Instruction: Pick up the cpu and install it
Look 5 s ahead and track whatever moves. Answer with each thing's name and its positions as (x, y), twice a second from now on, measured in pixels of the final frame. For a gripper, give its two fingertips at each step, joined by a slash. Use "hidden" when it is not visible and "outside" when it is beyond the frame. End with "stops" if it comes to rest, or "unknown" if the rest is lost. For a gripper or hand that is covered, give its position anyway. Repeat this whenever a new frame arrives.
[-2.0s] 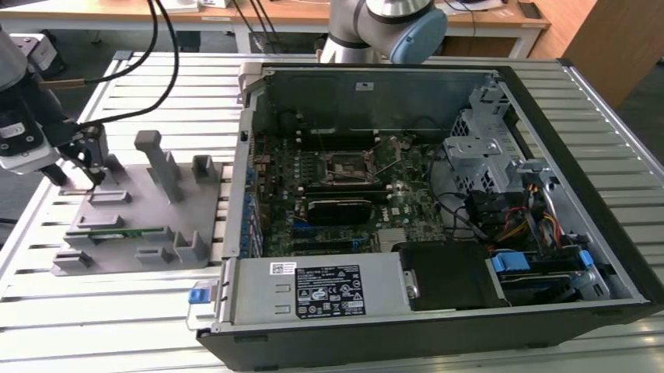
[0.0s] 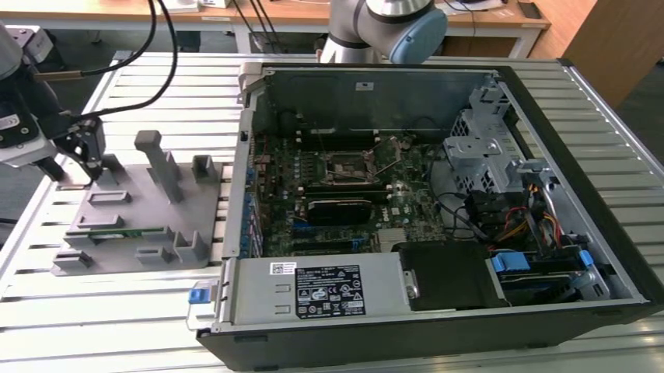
square silver CPU chip: (75, 176) (73, 174) (71, 172) (70, 169) (69, 167) (67, 165) (66, 163) (64, 160) (62, 157) (60, 154) (58, 151)
gripper: (97, 179)/(64, 180) (96, 177)/(63, 178) (95, 175)/(62, 176) (94, 173)/(60, 174) (92, 170)/(59, 171) (91, 168)/(57, 169) (89, 166)/(55, 166) (88, 163)/(54, 164) (86, 160)/(52, 161) (85, 157)/(50, 158) (83, 154)/(48, 155)

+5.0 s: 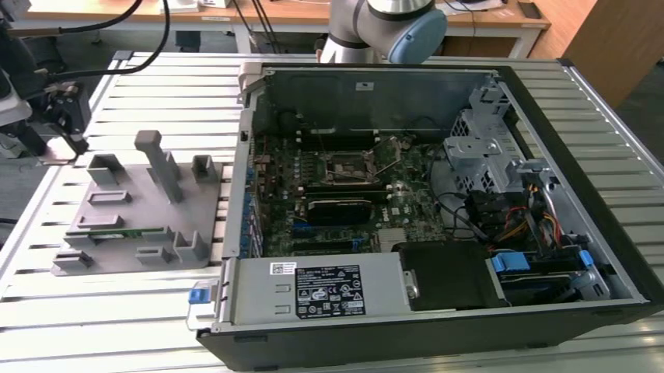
square silver CPU chip: (58, 151) (56, 148) (54, 145) (53, 141) (51, 138) (48, 134) (46, 130) (44, 127) (42, 123) (40, 120) (39, 117)
gripper: (83, 154)/(48, 155) (82, 151)/(47, 152) (80, 148)/(45, 149) (79, 145)/(43, 146) (77, 142)/(41, 142) (75, 138)/(39, 139) (73, 135)/(37, 135) (72, 131)/(35, 131) (70, 127)/(32, 127) (68, 123)/(30, 123) (67, 121)/(29, 121)

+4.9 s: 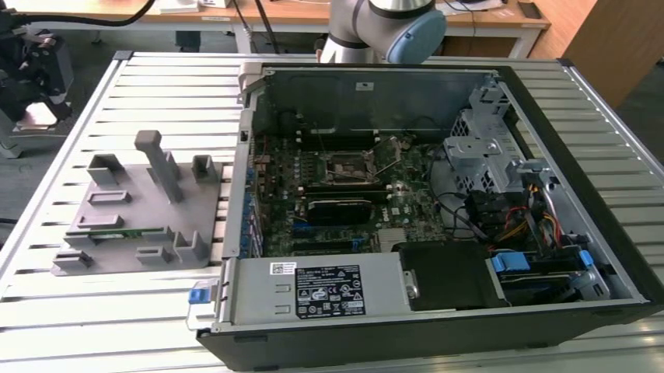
square silver CPU chip: (38, 117) (42, 116) (43, 114) (42, 111) (45, 109) (51, 109) (57, 108) (64, 108) (71, 108) (78, 108) (84, 108)
gripper: (67, 121)/(29, 121) (70, 120)/(32, 121) (73, 120)/(35, 120) (71, 114)/(32, 114) (74, 113)/(36, 113) (80, 113)/(42, 113) (86, 113)/(48, 113) (93, 113)/(55, 113) (99, 112)/(61, 113) (105, 112)/(68, 112) (111, 112)/(74, 112)

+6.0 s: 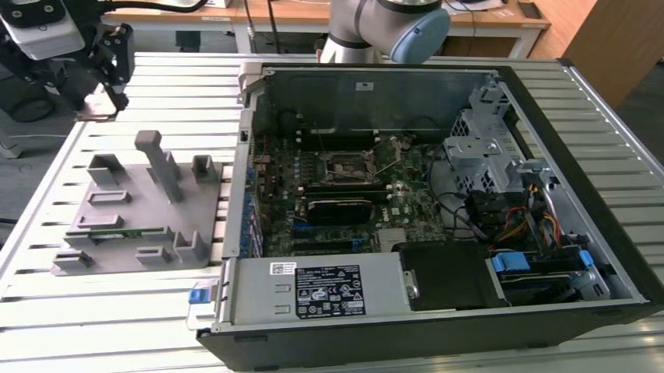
square silver CPU chip: (98, 108) (105, 107) (112, 107) (119, 106) (125, 106) (132, 106) (138, 105) (144, 105) (151, 104) (156, 104) (161, 103)
gripper: (124, 111)/(87, 112) (130, 111)/(93, 111) (137, 111)/(101, 111) (144, 110)/(108, 111) (151, 110)/(114, 110) (157, 110)/(121, 110) (162, 109)/(126, 109) (168, 109)/(132, 109) (173, 108)/(138, 108) (179, 108)/(144, 108) (185, 107)/(149, 108)

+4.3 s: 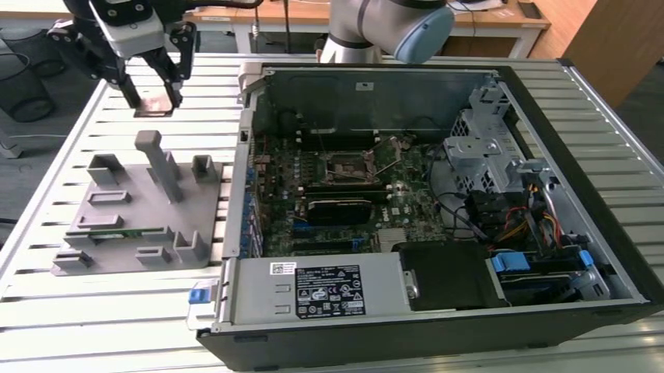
square silver CPU chip: (155, 104) (159, 104) (165, 103) (171, 103) (176, 103) (183, 102) (189, 101) (195, 101) (201, 100) (208, 100) (216, 100)
gripper: (177, 108)/(141, 108) (182, 108)/(147, 108) (188, 107)/(152, 107) (194, 107)/(158, 107) (199, 107)/(164, 107) (205, 106)/(170, 107) (211, 106)/(176, 106) (217, 106)/(183, 106) (223, 106)/(188, 106) (229, 106)/(195, 106) (236, 106)/(202, 106)

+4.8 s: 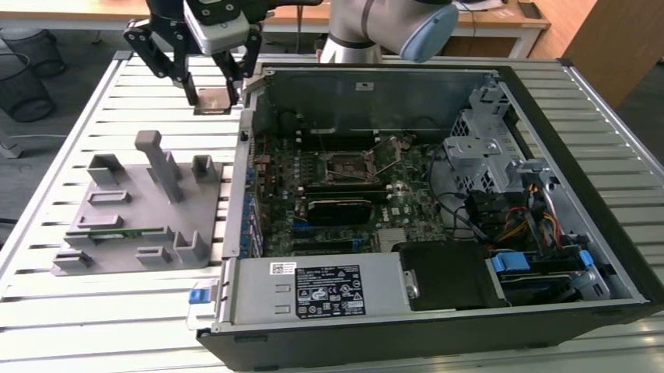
square silver CPU chip: (213, 100) (222, 100) (229, 100) (240, 100) (249, 100) (256, 100) (264, 100) (272, 100) (279, 100) (286, 100) (294, 100)
gripper: (233, 106)/(199, 106) (241, 106)/(207, 106) (250, 106)/(216, 106) (259, 105)/(226, 105) (268, 105)/(234, 105) (276, 105)/(242, 105) (284, 105)/(251, 105) (291, 105)/(258, 105) (299, 105)/(266, 105) (306, 105)/(273, 105) (311, 104)/(278, 105)

